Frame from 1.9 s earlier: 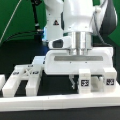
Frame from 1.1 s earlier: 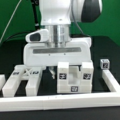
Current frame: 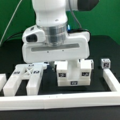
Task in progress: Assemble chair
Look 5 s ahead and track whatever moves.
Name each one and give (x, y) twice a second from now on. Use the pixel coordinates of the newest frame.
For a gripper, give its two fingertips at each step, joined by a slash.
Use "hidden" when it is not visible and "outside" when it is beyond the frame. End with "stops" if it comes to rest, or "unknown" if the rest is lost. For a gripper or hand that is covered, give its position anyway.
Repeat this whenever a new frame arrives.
white chair seat with legs: (74, 72) (70, 64) (69, 70) (67, 71) (66, 73) (66, 74) stops
white robot gripper: (55, 72)/(64, 71) (52, 61)/(61, 61) (55, 70)/(63, 69) (54, 71)/(62, 70) (53, 74)/(61, 73) (47, 75)/(63, 73) (40, 76)/(62, 75) (40, 76)/(62, 75) (29, 69)/(54, 67) (16, 60)/(43, 58) (14, 59)/(39, 58)

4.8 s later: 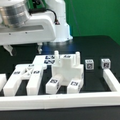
white chair seat with legs: (66, 75) (66, 75) (68, 74) (70, 74) stops
white chair backrest: (26, 77) (26, 77) (26, 77) (26, 77) (26, 77) (25, 77) (25, 73) (25, 53) (31, 44) (46, 39) (65, 43)
white robot gripper: (14, 55)/(39, 54) (15, 65)/(40, 64) (20, 73)/(44, 73) (23, 78)/(46, 77) (25, 79)/(43, 79) (27, 80)/(39, 80) (27, 76)/(39, 75) (27, 54)/(40, 55) (32, 44)/(45, 45) (47, 40)/(59, 42) (67, 43)/(79, 45)

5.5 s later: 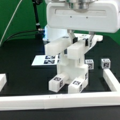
white chair backrest: (73, 44) (74, 45) (73, 45) (73, 46) (74, 51) (74, 55) (73, 59) (73, 60) stops
white robot gripper: (75, 44)/(87, 46) (75, 45)/(88, 47) (75, 45)/(87, 47) (75, 47)/(87, 49) (76, 51)/(88, 53) (76, 55)/(88, 57) (74, 58)/(89, 60) (68, 58)/(90, 60) (65, 58)/(89, 61) (65, 49)/(91, 51) (65, 48)/(92, 50)

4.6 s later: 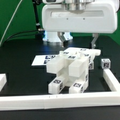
white cube nut with tags: (106, 64) (106, 64) (106, 64) (106, 64) (106, 64) (106, 64) (106, 64) (106, 64) (106, 64) (108, 64) (109, 61)
white robot gripper: (65, 47)/(92, 49) (65, 48)/(92, 50) (77, 41)/(104, 43) (89, 35)/(116, 37) (92, 38)/(117, 40) (94, 42)/(116, 45) (96, 48)/(117, 51) (98, 55)/(118, 58) (99, 60)/(119, 63) (103, 61)/(115, 63) (104, 59)/(113, 60)

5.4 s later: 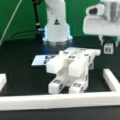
white cube nut with tags: (109, 49) (96, 33) (92, 40) (88, 40) (84, 40) (84, 45) (83, 48) (82, 50) (82, 50) (82, 51) (81, 51)
white robot gripper: (104, 46)/(114, 47) (90, 31)/(102, 31) (86, 38)/(98, 38) (82, 37)/(95, 37) (78, 38)/(91, 38) (77, 43)/(91, 43) (77, 45)/(90, 45) (75, 47)/(89, 47) (74, 48)/(91, 48) (72, 48)/(94, 48) (70, 48)/(97, 48)

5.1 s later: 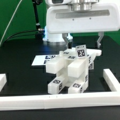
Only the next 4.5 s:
white cube nut with tags: (81, 52) (82, 52) (82, 52) (82, 52) (82, 52) (82, 52) (83, 52) (83, 52) stops
white robot gripper: (69, 48)/(97, 48) (72, 51)/(94, 50) (75, 53)/(90, 53) (76, 54)/(88, 55) (77, 54)/(86, 56) (76, 54)/(88, 56) (73, 53)/(93, 54) (71, 53)/(97, 53) (75, 53)/(93, 53) (77, 52)/(90, 53)

